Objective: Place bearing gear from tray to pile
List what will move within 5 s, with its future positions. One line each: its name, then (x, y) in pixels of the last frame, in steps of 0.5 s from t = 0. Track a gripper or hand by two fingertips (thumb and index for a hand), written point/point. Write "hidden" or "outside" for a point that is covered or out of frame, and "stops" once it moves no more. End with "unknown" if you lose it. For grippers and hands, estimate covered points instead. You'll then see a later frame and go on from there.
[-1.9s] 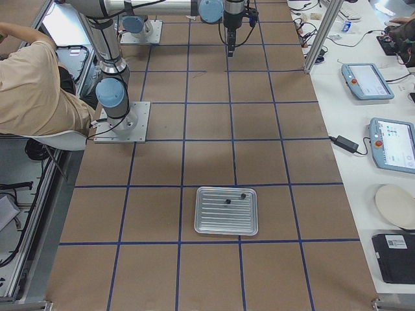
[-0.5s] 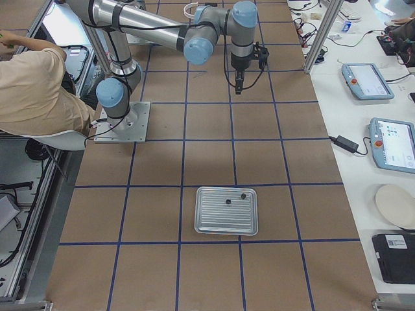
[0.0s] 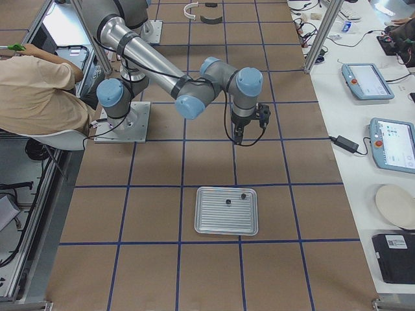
small black bearing gear: (228, 201) (228, 201) (228, 201) (228, 201) hidden hidden hidden hidden (248, 141) (238, 101) (228, 78)
green-handled reacher tool: (9, 47) (13, 39) (17, 31) (20, 24) (22, 21) (24, 18) (25, 17) (26, 16) (28, 16) (30, 17) (24, 20)
person's right hand: (19, 45)/(16, 52) (25, 36)/(21, 42) (30, 26)/(27, 31) (34, 18)/(31, 23) (35, 14)/(32, 19) (37, 10)/(34, 15) (41, 8)/(38, 14) (46, 7)/(43, 12) (50, 6)/(47, 12) (55, 6)/(51, 12) (43, 10)/(40, 16)
robot's right gripper: (239, 121)/(237, 139) (233, 164)/(234, 184) (231, 184)/(234, 203) (229, 188)/(232, 208) (227, 193)/(229, 208) (228, 198)/(230, 206) (230, 199)/(231, 203) (242, 180)/(243, 185) (250, 131)/(252, 135) (236, 94)/(237, 98) (223, 67)/(223, 70)

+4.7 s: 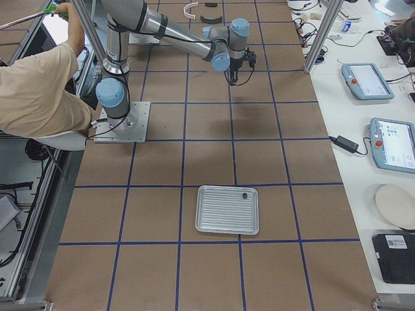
small black bearing gear: (233, 82) (224, 74) (215, 67) hidden hidden hidden hidden hidden (214, 67) (216, 62) (220, 48)
green-handled reacher tool: (31, 17) (19, 22) (7, 27) (4, 35) (2, 38) hidden hidden hidden hidden hidden (3, 22)
person's right hand: (56, 6)/(53, 12) (32, 14)/(29, 21) (10, 22)/(7, 29) outside outside outside outside outside outside outside (4, 19)/(1, 25)
robot's left gripper: outside outside outside (221, 3)/(225, 10) (215, 34)/(218, 43) (209, 51)/(212, 60) (210, 59)/(213, 68) (212, 61)/(215, 70) (213, 64)/(214, 69) (216, 62)/(216, 65) (220, 47)/(221, 50)
robot's right gripper: (231, 80)/(231, 83) (217, 62)/(217, 64) (216, 59)/(216, 64) (231, 64)/(230, 76) (245, 88)/(246, 102) (255, 110)/(257, 124) (250, 146)/(254, 163) (237, 181)/(245, 199) (236, 187)/(246, 204) (238, 187)/(249, 203) (239, 188)/(250, 203)

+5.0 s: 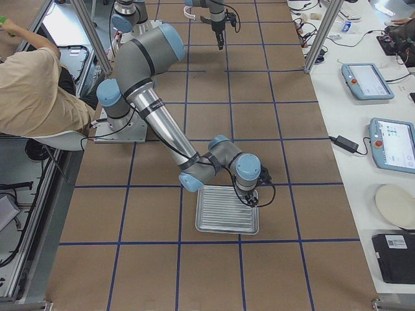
small black bearing gear: (220, 48) (220, 29) (219, 12) (215, 13) (211, 14) (211, 14) (211, 14) (211, 14) (211, 14) hidden hidden
small black bearing gear: hidden hidden hidden hidden hidden hidden (262, 159) (251, 135) (236, 105) (231, 91) (226, 79)
green-handled reacher tool: (3, 22) (4, 23) (4, 24) (3, 26) (10, 29) (42, 37) (74, 45) hidden hidden hidden hidden
person's right hand: (4, 19)/(1, 25) (7, 22)/(4, 28) (10, 24)/(7, 30) (6, 26)/(3, 31) (9, 30)/(7, 34) (41, 44)/(42, 47) (72, 58)/(76, 59) (81, 64)/(87, 65) (85, 68)/(91, 69) (82, 67)/(89, 69) (79, 65)/(85, 68)
robot's left gripper: (220, 47)/(221, 50) (223, 23)/(223, 25) (216, 4)/(215, 7) (211, 3)/(210, 5) (214, 1)/(213, 5) outside outside outside stops
robot's right gripper: (239, 188)/(250, 203) (240, 190)/(248, 202) (241, 190)/(248, 201) (242, 189)/(249, 199) (244, 189)/(249, 197) (246, 190)/(249, 195) (253, 168)/(256, 172) (249, 124)/(250, 128) (231, 94)/(232, 98) (222, 72)/(222, 75) (220, 62)/(219, 65)

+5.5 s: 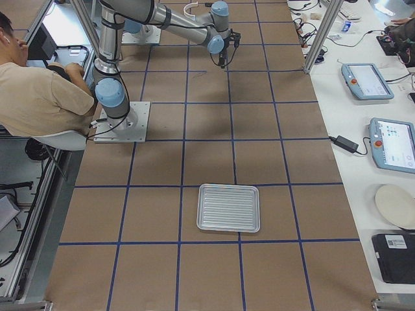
person's right hand: (75, 64)/(82, 67) (77, 59)/(84, 63) (77, 54)/(83, 58) (77, 53)/(82, 58) outside outside outside outside outside outside outside
robot's left gripper: outside (224, 8)/(225, 17) (218, 46)/(219, 55) (216, 58)/(217, 67) (221, 57)/(221, 67) (221, 58)/(221, 68) (221, 61)/(221, 66) (223, 60)/(223, 63) (223, 40)/(223, 42) (219, 13)/(218, 16) (213, 4)/(212, 6)
robot's right gripper: (223, 60)/(222, 67) (233, 63)/(233, 74) (236, 48)/(237, 60) (229, 41)/(230, 54) (228, 45)/(231, 57) (229, 43)/(232, 55) (229, 43)/(231, 55) stops

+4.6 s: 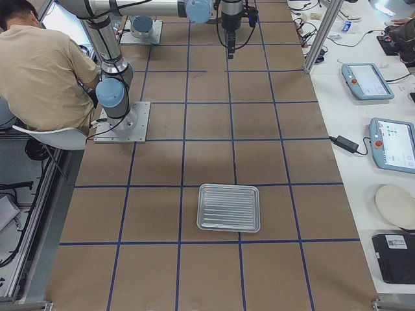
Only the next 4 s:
robot's left gripper: (217, 10)/(217, 12) (212, 5)/(211, 7) (212, 8)/(212, 10) (213, 5)/(211, 11) outside/(214, 7) outside outside outside outside

